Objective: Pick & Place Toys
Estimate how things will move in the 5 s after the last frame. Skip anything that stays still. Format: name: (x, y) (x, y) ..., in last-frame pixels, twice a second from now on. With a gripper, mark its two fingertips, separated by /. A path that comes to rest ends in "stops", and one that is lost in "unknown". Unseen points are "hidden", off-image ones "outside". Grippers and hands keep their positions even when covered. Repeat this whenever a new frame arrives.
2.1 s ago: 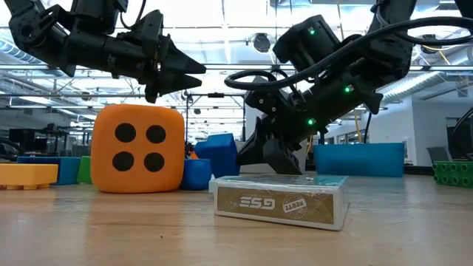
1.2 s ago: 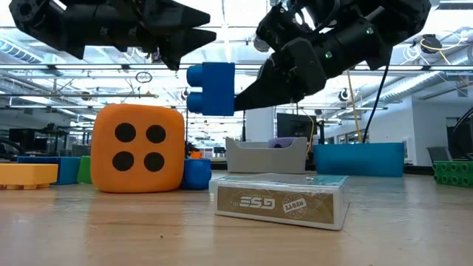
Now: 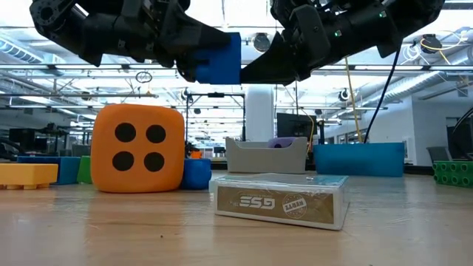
large blue studded block: (217, 59) (212, 54) (208, 50) (170, 78) hidden hidden hidden hidden hidden hidden hidden
robot's left gripper: (235, 54)/(229, 39) (234, 52)/(229, 41) (230, 44)/(225, 34) (181, 74)/(185, 73) (142, 113)/(149, 113) (126, 136)/(134, 138) (131, 128)/(144, 128) (181, 84)/(185, 72) (204, 49)/(203, 30) (208, 63)/(208, 47) (208, 60)/(206, 43)
robot's right gripper: (235, 80)/(235, 80) (234, 76)/(234, 77) (253, 72)/(250, 77) (262, 77)/(258, 84) (261, 76)/(257, 82) (261, 77)/(258, 83) (261, 77)/(258, 83) (261, 77)/(258, 83) (285, 106)/(286, 110) (393, 121)/(400, 122) (452, 149)/(461, 147)

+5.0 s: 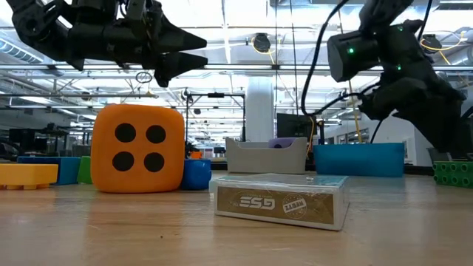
green studded brick: (454, 174) (454, 174) (453, 174) (453, 174) (413, 145) (347, 97) (281, 49) (252, 27) (247, 21) (237, 27) (191, 56)
robot's left gripper: (208, 60)/(206, 43) (208, 62)/(206, 45) (208, 62)/(206, 46) (208, 62)/(206, 46) (209, 55)/(207, 37) (210, 44)/(204, 20) (245, 46)/(244, 23) (252, 34)/(248, 9) (252, 37)/(250, 14) (250, 32)/(249, 23) (186, 66)/(189, 62)
robot's right gripper: (452, 149)/(461, 147) (441, 154)/(451, 153) (451, 159)/(464, 157) (455, 175)/(465, 175) (386, 168)/(392, 171) (252, 50)/(252, 59) (249, 21)/(247, 30) (246, 10)/(244, 19) (246, 6)/(243, 15) outside/(247, 9) outside/(271, 12)

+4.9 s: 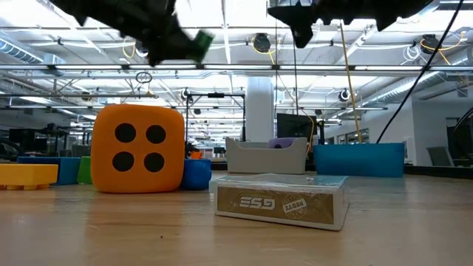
green studded brick: (200, 46) (152, 95) hidden hidden hidden hidden hidden hidden hidden hidden hidden
dark blue brick: (40, 169) (40, 169) (40, 169) (40, 169) (40, 169) (40, 169) (40, 169) (41, 169) (48, 169) (55, 169) (68, 168)
robot's left gripper: (204, 56)/(206, 51) (147, 102)/(152, 103) (143, 138)/(149, 140) (170, 110)/(177, 105) (203, 44)/(201, 28) (211, 21)/(205, 1) (176, 89)/(170, 76) (93, 114)/(80, 103) (67, 147)/(47, 145) (73, 160)/(55, 166) (83, 155)/(78, 159)
robot's right gripper: outside/(269, 7) (279, 34)/(273, 52) (291, 63)/(285, 77) (304, 87)/(298, 99) (332, 127)/(323, 136) (316, 60)/(308, 74) (299, 10)/(285, 32) outside/(296, 3) (304, 8)/(285, 28) stops

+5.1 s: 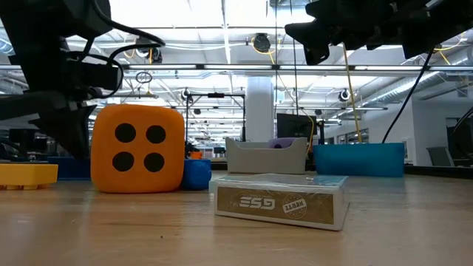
dark blue brick: (71, 168) (78, 168) (78, 168) (78, 168) (78, 168) (78, 167) (82, 166) hidden hidden hidden hidden
robot's left gripper: (83, 156)/(80, 158) (90, 153)/(90, 154) (83, 143)/(81, 143) (96, 143)/(88, 147) (96, 146)/(83, 151) (89, 167)/(74, 174) (87, 171)/(78, 176) (89, 170)/(82, 174) (113, 150)/(110, 153) (146, 106)/(150, 108) (148, 121)/(154, 122)
robot's right gripper: (303, 9)/(286, 28) (303, 9)/(286, 28) (304, 10)/(286, 29) (305, 17)/(288, 37) stops

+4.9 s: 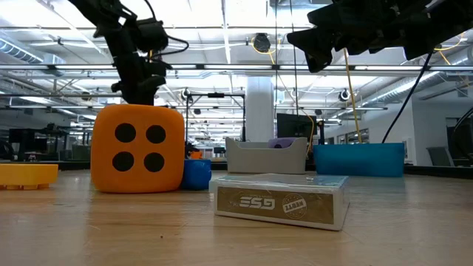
robot's left gripper: (147, 117)/(153, 118) (147, 127)/(156, 129) (178, 114)/(187, 109) (241, 16)/outside outside outside (203, 36)/(191, 12) (189, 68)/(181, 47) (160, 100)/(151, 83) (151, 116)/(140, 103) (148, 118)/(139, 95)

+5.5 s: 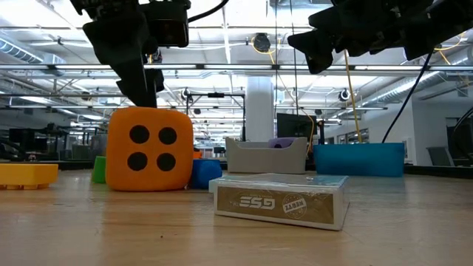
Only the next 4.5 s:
robot's left gripper: (147, 118)/(135, 95) (144, 122)/(129, 94) (173, 84)/(164, 26) (181, 71)/(162, 10) (182, 74)/(161, 15) (178, 82)/(172, 29) (171, 100)/(173, 71) (163, 127)/(162, 107) (155, 132)/(151, 114) (142, 136)/(133, 107)
robot's right gripper: (306, 21)/(288, 40) (306, 21)/(288, 40) (306, 21)/(289, 40) (306, 21)/(289, 40) (307, 23)/(289, 41) (307, 23)/(289, 42) (308, 28)/(290, 46) stops

